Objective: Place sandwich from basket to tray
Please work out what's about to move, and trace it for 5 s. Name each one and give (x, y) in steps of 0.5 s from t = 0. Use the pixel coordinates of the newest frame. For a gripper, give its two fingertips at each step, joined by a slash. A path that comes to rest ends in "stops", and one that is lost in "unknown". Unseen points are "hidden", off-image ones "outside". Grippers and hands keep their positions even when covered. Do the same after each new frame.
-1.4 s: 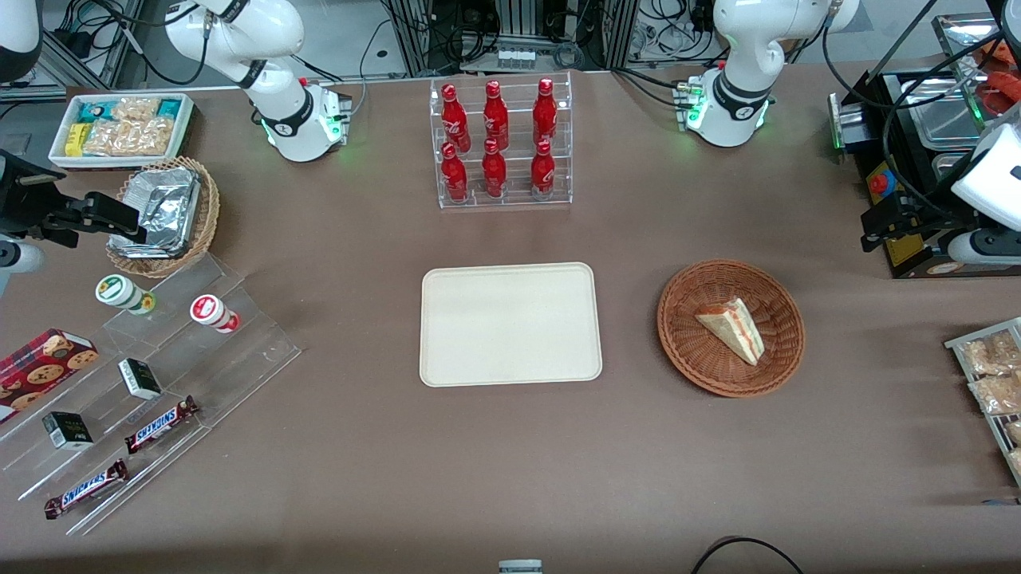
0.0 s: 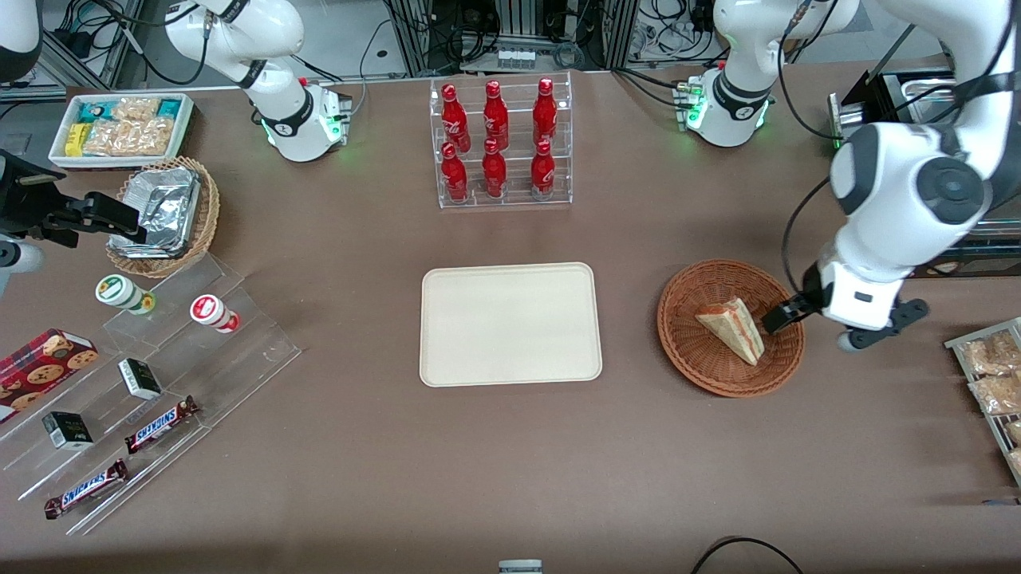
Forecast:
wrapped triangular sandwich: (732, 328) (732, 328) (732, 328) (734, 331) (750, 335) (734, 338) (644, 336) (571, 341) (528, 340) (514, 330) (512, 328)
gripper: (769, 330)/(811, 308) (727, 324)/(761, 299) (717, 326)/(749, 302) (718, 324)/(740, 307) (739, 327)/(749, 319) (729, 318)/(737, 314) (635, 309)/(644, 306) (564, 319)/(572, 318) (523, 321)/(531, 321) (511, 313)/(518, 313) (499, 312)/(524, 313)

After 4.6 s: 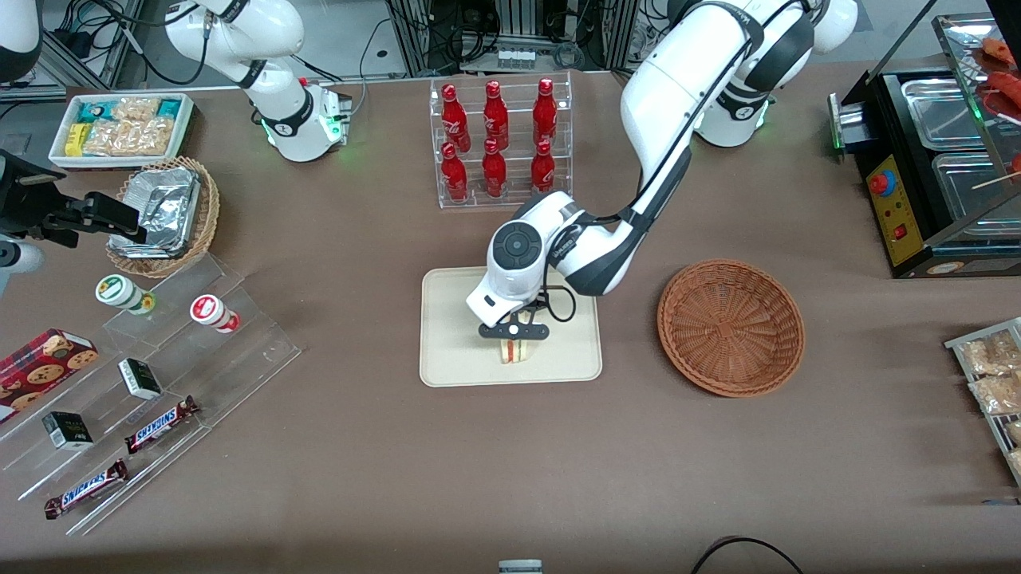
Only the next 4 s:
gripper: (510, 312)/(517, 312) (496, 313)/(526, 314) (513, 316)/(562, 312) (636, 320)/(691, 303) (766, 293)/(828, 281) (816, 254)/(883, 253) (846, 250)/(912, 248) (866, 246)/(934, 247) (879, 227)/(949, 227)

